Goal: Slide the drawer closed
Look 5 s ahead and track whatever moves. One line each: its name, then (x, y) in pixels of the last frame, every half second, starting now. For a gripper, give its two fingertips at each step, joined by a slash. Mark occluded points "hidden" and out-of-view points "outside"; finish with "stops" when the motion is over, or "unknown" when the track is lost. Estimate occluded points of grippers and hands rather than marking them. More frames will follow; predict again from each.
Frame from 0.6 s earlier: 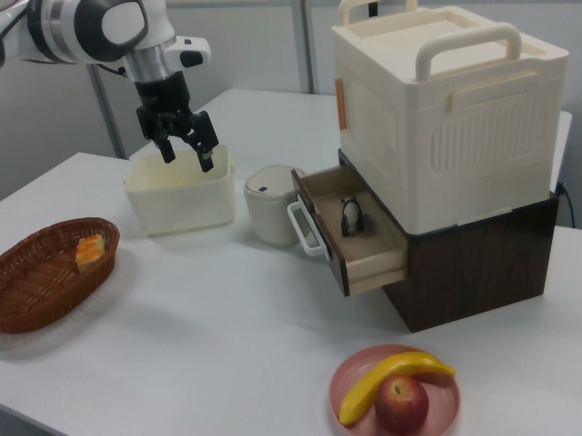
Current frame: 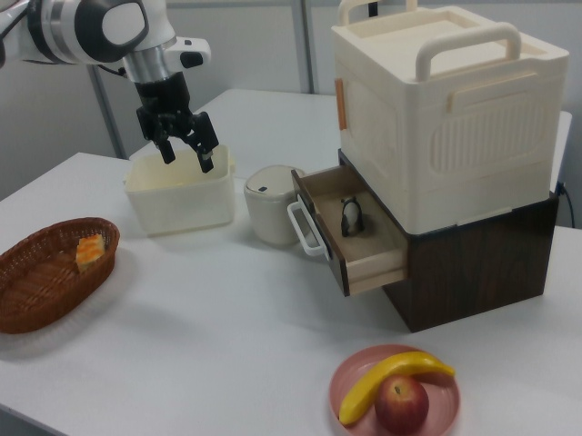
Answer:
wooden drawer with white handle: (368, 221) (368, 221) (368, 221) (368, 221) (368, 221) (370, 220) (372, 220) (375, 219) (389, 215) (405, 211) (414, 208)
toy penguin: (352, 216) (352, 216) (352, 216) (352, 216) (352, 216) (353, 216) (355, 216) (356, 215) (371, 212) (387, 208) hidden
gripper: (207, 169)/(172, 162) (207, 169)/(172, 162) (192, 173)/(181, 170) (186, 172)/(185, 172) (222, 206)/(222, 206) (262, 222)/(262, 222) (280, 230)/(280, 229) (291, 226)/(291, 226) (312, 227)/(312, 227) (325, 224)/(325, 224) (336, 221)/(336, 221)

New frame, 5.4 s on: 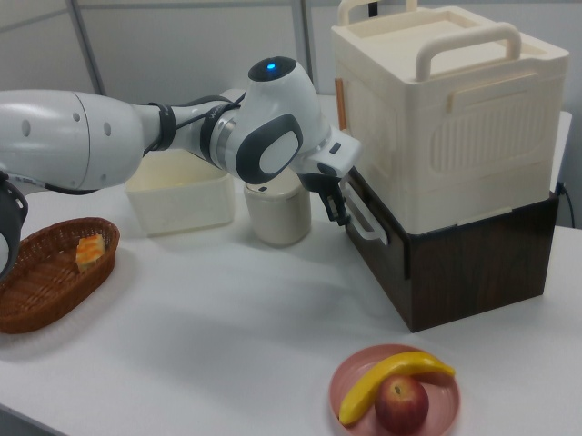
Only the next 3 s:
gripper: (344, 222)/(344, 221) (346, 223)/(346, 222) (350, 224)/(350, 224) (318, 220)/(318, 219) (250, 203)/(249, 203) (206, 179)/(177, 175) (210, 168)/(174, 164)

